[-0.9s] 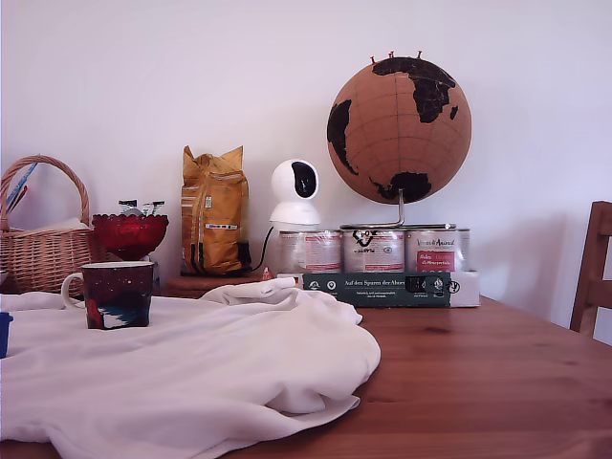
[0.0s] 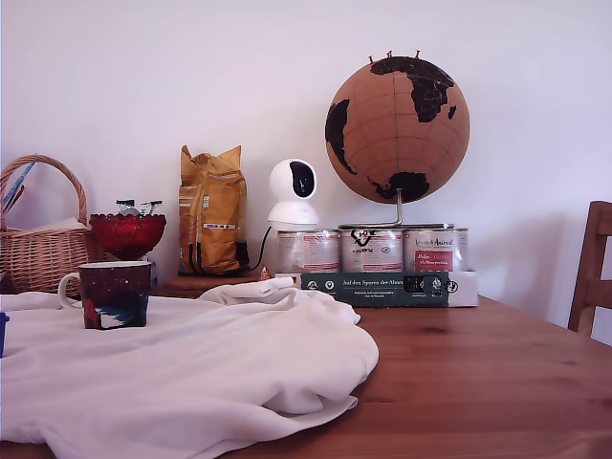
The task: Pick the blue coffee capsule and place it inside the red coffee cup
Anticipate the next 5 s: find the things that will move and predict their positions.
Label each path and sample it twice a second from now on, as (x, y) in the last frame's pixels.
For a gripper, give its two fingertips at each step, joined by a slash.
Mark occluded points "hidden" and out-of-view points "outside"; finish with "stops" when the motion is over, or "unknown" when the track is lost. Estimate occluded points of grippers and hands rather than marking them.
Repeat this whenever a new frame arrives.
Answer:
blue coffee capsule: (0, 335) (0, 335) (0, 335) (0, 335) (6, 319) (36, 256) (63, 248) (90, 239) hidden hidden hidden
black robot gripper: outside outside outside (23, 328)/(0, 333) (29, 316)/(5, 319) (63, 248)/(32, 253) (90, 239)/(58, 243) (117, 230)/(84, 234) (117, 216)/(83, 220) (99, 198)/(65, 201) (68, 168)/(42, 171)

